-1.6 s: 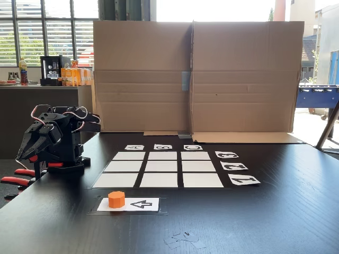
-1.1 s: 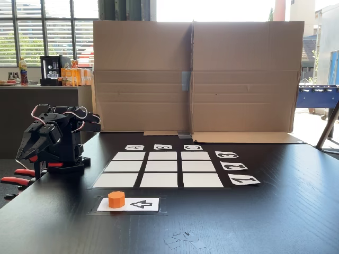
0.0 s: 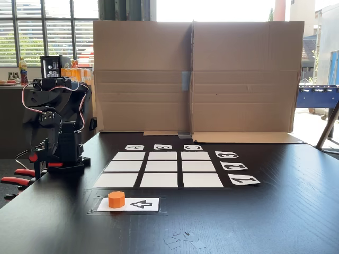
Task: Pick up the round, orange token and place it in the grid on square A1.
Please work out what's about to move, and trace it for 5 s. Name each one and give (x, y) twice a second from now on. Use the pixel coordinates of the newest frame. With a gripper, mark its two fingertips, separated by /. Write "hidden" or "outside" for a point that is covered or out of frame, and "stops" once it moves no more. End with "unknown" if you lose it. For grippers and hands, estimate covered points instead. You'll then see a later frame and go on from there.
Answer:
black robot gripper: (30, 153)/(54, 154) (46, 161)/(74, 159) (61, 169)/(94, 164) (72, 185)/(107, 177) (89, 192)/(124, 183) (100, 196)/(133, 186) (101, 201)/(134, 191) (101, 206)/(134, 196) (102, 205)/(132, 196) (102, 207)/(131, 199) (104, 206)/(123, 203)

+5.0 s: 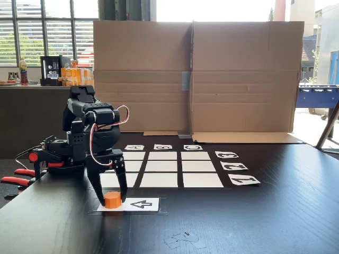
orange token: (113, 200) (111, 187) (107, 172) (94, 148) (94, 152) (101, 161) (110, 171) (114, 173) stops
black robot gripper: (104, 206)/(123, 203) (102, 193)/(122, 190) (98, 179)/(118, 175) (84, 157)/(104, 151) (84, 160)/(103, 154) (93, 166)/(109, 164) (103, 176)/(119, 171) (107, 179)/(122, 175) (108, 180)/(122, 176) (108, 181)/(127, 175) (108, 179)/(132, 171)

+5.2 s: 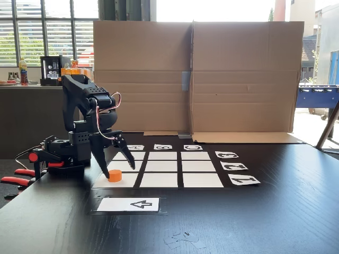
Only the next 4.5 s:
black robot gripper: (108, 178)/(133, 169) (104, 151)/(129, 143) (67, 105)/(96, 101) (33, 92)/(56, 89) (32, 114)/(48, 112) (31, 137)/(40, 137) (30, 162)/(33, 163) (30, 165)/(32, 166) (30, 169)/(32, 170) (30, 171)/(32, 173)

